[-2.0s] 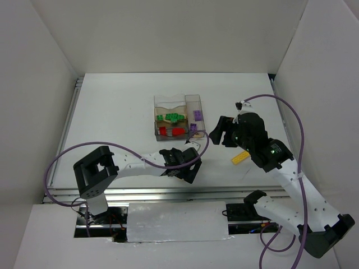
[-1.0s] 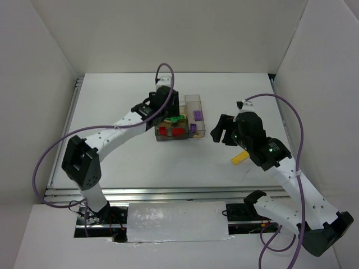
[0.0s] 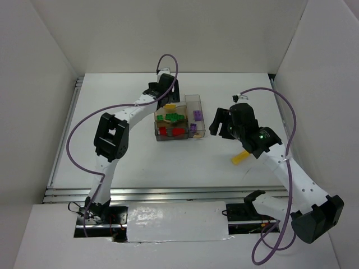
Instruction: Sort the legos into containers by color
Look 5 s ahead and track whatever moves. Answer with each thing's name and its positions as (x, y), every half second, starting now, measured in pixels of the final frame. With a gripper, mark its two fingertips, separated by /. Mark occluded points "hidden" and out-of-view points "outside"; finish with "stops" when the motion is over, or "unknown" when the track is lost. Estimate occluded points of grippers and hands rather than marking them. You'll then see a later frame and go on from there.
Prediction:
long yellow lego plate: (241, 157) (241, 157) (241, 157) (244, 157) hidden hidden (170, 98) (170, 102) (173, 104) stops
robot's left gripper: (158, 98)/(174, 97) (145, 110)/(164, 108) (137, 138)/(156, 140) (131, 141)/(151, 144) (125, 143)/(146, 146) (101, 144)/(123, 144) (105, 144)/(127, 144) (106, 144)/(127, 144) stops
robot's right gripper: (211, 127)/(226, 130) (230, 137)/(245, 149) (234, 154)/(246, 167) (239, 159)/(243, 164) (220, 143)/(225, 146) (178, 107)/(183, 103) (176, 97)/(177, 91) (173, 102)/(175, 87) (177, 88)/(190, 77) (235, 103)/(253, 110) (229, 128)/(246, 132)

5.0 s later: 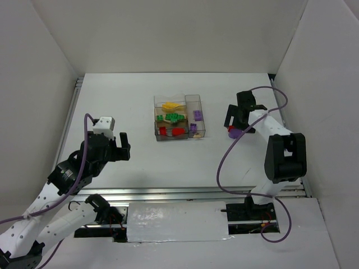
red lego: (234, 128) hidden hidden (192, 110) (192, 110) (192, 110) hidden (192, 110) stops
rounded purple lego: (235, 133) (235, 133) (227, 133) hidden (177, 150) (177, 150) hidden (191, 119) stops
robot's left gripper: (108, 144)/(129, 145) (111, 143)/(132, 145) (112, 144)/(133, 145) (145, 135)/(161, 134) (145, 140)/(161, 138) (143, 140)/(159, 140) (113, 141)/(134, 143) (109, 143)/(130, 145) stops
robot's right gripper: (229, 127)/(246, 132) (228, 132)/(244, 136) (222, 132)/(234, 134) (170, 157)/(178, 145) (173, 152)/(183, 141) (176, 146)/(186, 136) (185, 120)/(197, 116) (184, 117)/(196, 111) (183, 106)/(196, 101) (186, 107)/(197, 102) (187, 111)/(197, 104)

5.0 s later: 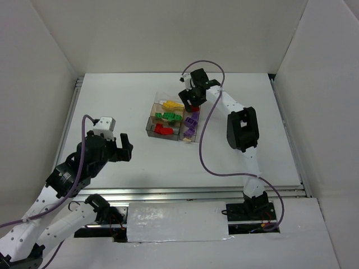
red lego: (193, 109) (194, 108) hidden hidden hidden (160, 122) (159, 125) (155, 125) stops
robot's left gripper: (112, 143)/(132, 145) (112, 143)/(133, 145) (113, 143)/(134, 145) (114, 142)/(134, 145) (114, 142)/(134, 145) (103, 142)/(124, 141) stops
robot's right gripper: (187, 111)/(197, 104) (189, 113)/(197, 104) (188, 115)/(194, 105) (189, 111)/(190, 108) (189, 98)/(191, 94) (168, 112)/(171, 108) (163, 129)/(166, 125) (164, 128)/(170, 121) (192, 117)/(202, 117) (200, 124)/(205, 124) (198, 112)/(205, 113)

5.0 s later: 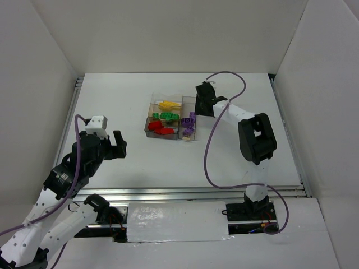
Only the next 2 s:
robot's left gripper: (104, 142)/(126, 142) (93, 142)/(114, 137) (78, 144)/(99, 136) (75, 146)/(95, 136) (75, 145)/(95, 136)
robot's right gripper: (198, 112)/(205, 113) (204, 103)/(223, 106) (238, 127)/(258, 131) (256, 141)/(275, 145) (255, 141)/(274, 145)

